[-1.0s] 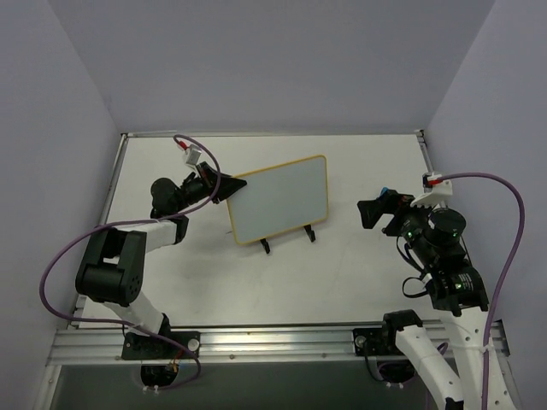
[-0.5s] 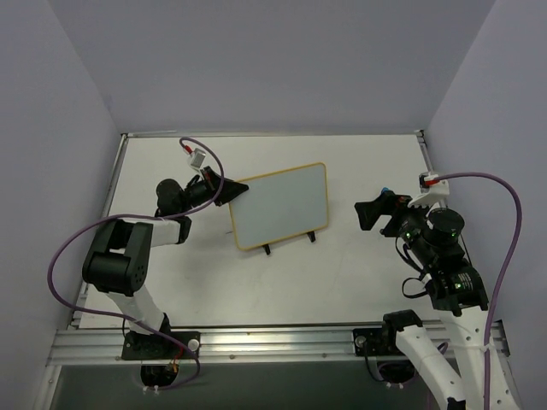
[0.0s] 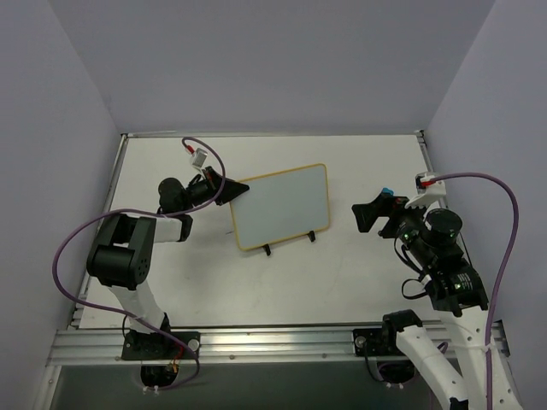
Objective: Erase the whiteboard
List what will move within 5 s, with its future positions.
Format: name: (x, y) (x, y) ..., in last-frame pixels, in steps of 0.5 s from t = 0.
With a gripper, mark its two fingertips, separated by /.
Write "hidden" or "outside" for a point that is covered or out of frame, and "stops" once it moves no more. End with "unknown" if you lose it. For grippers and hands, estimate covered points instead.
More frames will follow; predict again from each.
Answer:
robot's left gripper: (248, 185)/(248, 185) (246, 189)/(246, 189) (242, 192)/(242, 192) (239, 194)/(239, 194) (236, 196)/(240, 199) (228, 196)/(240, 201) (203, 180)/(221, 186) (165, 211)/(191, 203) (94, 241)/(130, 229) (101, 242)/(138, 235) (103, 244)/(140, 239)
robot's right gripper: (353, 206)/(385, 206) (352, 208)/(383, 208) (352, 207)/(383, 207) (352, 207)/(383, 207) (351, 207)/(382, 207) (351, 207)/(382, 207) (355, 206)/(387, 206) (366, 195)/(403, 199) (399, 200)/(440, 210) (419, 212)/(464, 223) (420, 213)/(465, 224)

